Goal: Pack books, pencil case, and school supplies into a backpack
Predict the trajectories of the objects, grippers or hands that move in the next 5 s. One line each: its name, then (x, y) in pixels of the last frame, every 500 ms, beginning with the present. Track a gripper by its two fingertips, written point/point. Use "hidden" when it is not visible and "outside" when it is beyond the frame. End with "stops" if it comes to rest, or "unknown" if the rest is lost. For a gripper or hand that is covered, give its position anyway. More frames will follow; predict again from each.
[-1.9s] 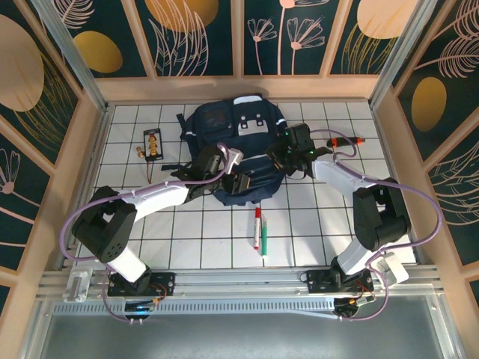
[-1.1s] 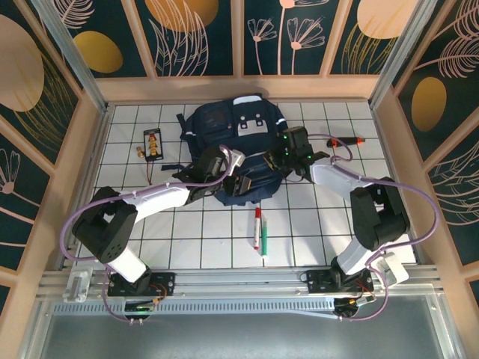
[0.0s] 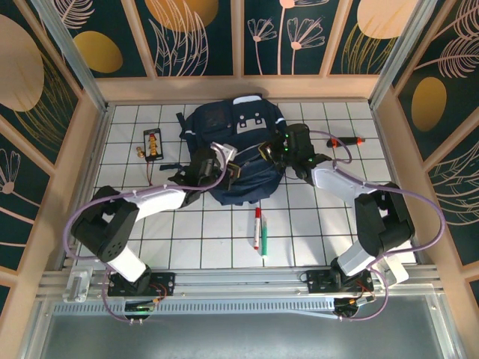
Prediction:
left gripper: (240, 168)/(239, 172) (238, 172)/(244, 182) (236, 168)/(244, 180) (235, 165)/(243, 178) (234, 162)/(243, 176) (237, 162)/(242, 171) (240, 162)/(241, 167) (239, 161)/(239, 165) (238, 160)/(238, 164) (232, 160)/(232, 164) (219, 162)/(219, 166)
right gripper: (259, 150)/(261, 147) (258, 149)/(260, 146) (257, 148)/(260, 145) (256, 147)/(259, 144) (255, 147)/(258, 143) (254, 147)/(257, 143) (253, 147)/(256, 144) (253, 147)/(256, 143) (254, 146)/(257, 142) (256, 144)/(259, 141) (263, 141)/(265, 138)

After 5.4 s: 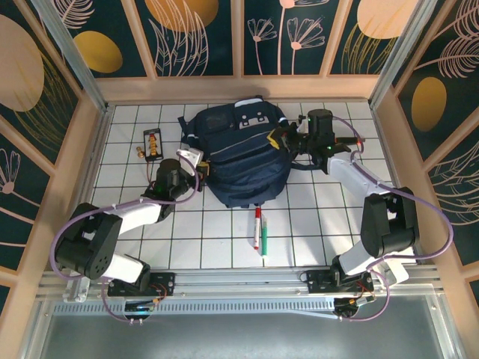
navy blue backpack: (241, 149) (245, 148) (247, 148) (248, 148) (249, 147) (249, 147) (249, 147) (248, 149) (252, 148) stops
left gripper: (209, 164)/(209, 168) (211, 154)/(211, 158) (217, 146)/(222, 158) (225, 139)/(235, 162) (231, 133)/(245, 162) (233, 140)/(241, 157) (234, 147)/(237, 153) (234, 143)/(236, 148) (239, 135)/(241, 139) stops
right gripper: (268, 138)/(270, 135) (269, 138)/(271, 135) (268, 135)/(270, 132) (266, 132)/(268, 129) (264, 130)/(266, 127) (263, 131)/(266, 128) (262, 132)/(265, 129) (265, 132)/(267, 129) (260, 165)/(266, 156) (257, 221)/(271, 219) (257, 234)/(272, 234)

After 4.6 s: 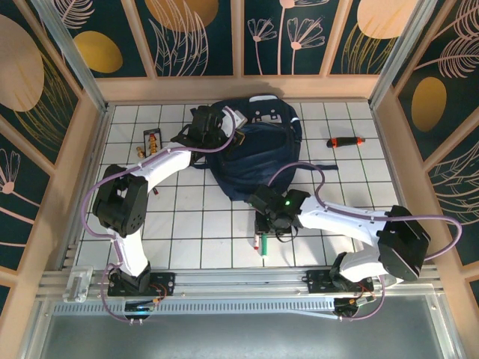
green marker: (264, 238) (264, 238) (267, 237) (278, 211) (268, 148) (253, 143) (246, 134) stops
red and white marker: (257, 228) (257, 228) (257, 228) (257, 228) (257, 228) (257, 228) (257, 228) (257, 228) (259, 225) (268, 210) (264, 159)
right gripper: (257, 233)/(272, 233) (257, 235)/(272, 235) (264, 236)/(270, 236) (275, 211)/(279, 210) (270, 150)/(267, 144) (259, 157)/(259, 150) (250, 202)/(262, 197) (250, 231)/(264, 231) (254, 229)/(264, 229) (264, 215)/(272, 215) (263, 163)/(261, 158)

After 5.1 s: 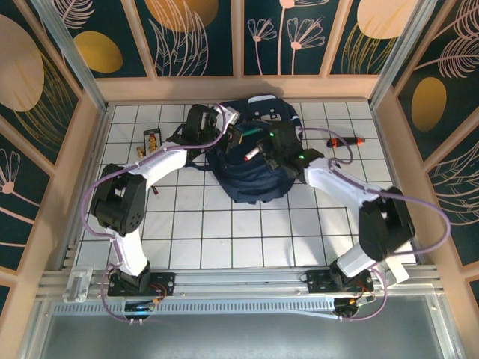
navy blue backpack: (254, 147) (253, 147) (257, 156) stops
red and white marker: (262, 147) (249, 138) hidden hidden hidden hidden hidden hidden hidden hidden hidden
left gripper: (241, 132)/(242, 136) (239, 124)/(246, 135) (214, 126)/(224, 135) (217, 152)/(222, 159) (213, 159)/(220, 173) (216, 158)/(221, 172) (218, 156)/(222, 172) (220, 158)/(223, 171) (221, 163)/(222, 168) (220, 163)/(221, 166) (216, 158)/(219, 164)
right gripper: (262, 150)/(258, 144) (263, 147)/(258, 133) (269, 145)/(273, 135) (255, 153)/(258, 144) (264, 138)/(266, 128) (252, 142)/(255, 131) (239, 145)/(243, 135) (230, 150)/(233, 139) (226, 149)/(229, 142) (220, 146)/(222, 141) (219, 145)/(221, 140)

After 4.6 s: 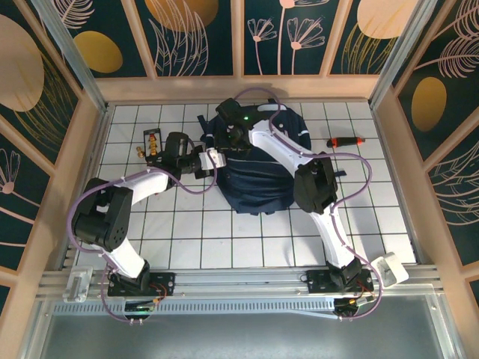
left gripper: (220, 162)/(221, 166) (215, 157)/(219, 163) (209, 151)/(217, 161) (204, 146)/(216, 158) (192, 127)/(212, 134) (205, 136)/(220, 144) (219, 145)/(227, 154) (227, 153)/(231, 162) (229, 153)/(231, 159) (231, 146)/(234, 151) (232, 141)/(234, 146)
right gripper: (219, 146)/(221, 141) (219, 145)/(221, 140) (219, 144)/(221, 139) (219, 143)/(222, 138) (222, 152)/(226, 143) (233, 155)/(241, 145) (244, 158)/(257, 148) (249, 160)/(266, 150) (240, 167)/(255, 158) (226, 178)/(234, 169) (223, 177)/(228, 170)

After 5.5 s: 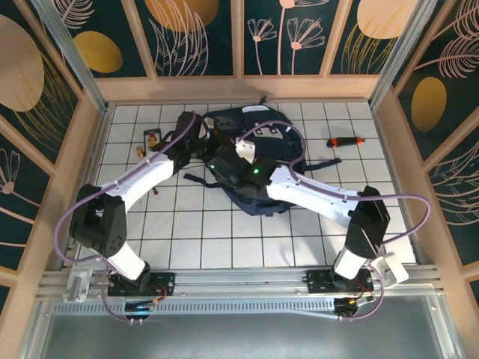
navy blue backpack: (256, 158) (254, 159) (254, 158) (254, 158) (246, 156) (241, 156) (237, 159) stops
left gripper: (231, 142)/(234, 147) (232, 145)/(234, 150) (230, 145)/(232, 150) (228, 146)/(230, 150) (218, 144)/(220, 149) (214, 146)/(217, 154) (224, 153)/(230, 166) (232, 160)/(235, 173) (235, 165)/(235, 171) (233, 167)/(232, 173) (234, 169)/(231, 178)
right gripper: (226, 183)/(231, 177) (226, 184)/(231, 179) (229, 184)/(233, 179) (233, 185)/(236, 180) (250, 181)/(252, 176) (259, 175)/(260, 171) (250, 172)/(251, 168) (251, 172)/(251, 168) (263, 168)/(264, 164) (274, 162)/(276, 156) (274, 155)/(279, 147)

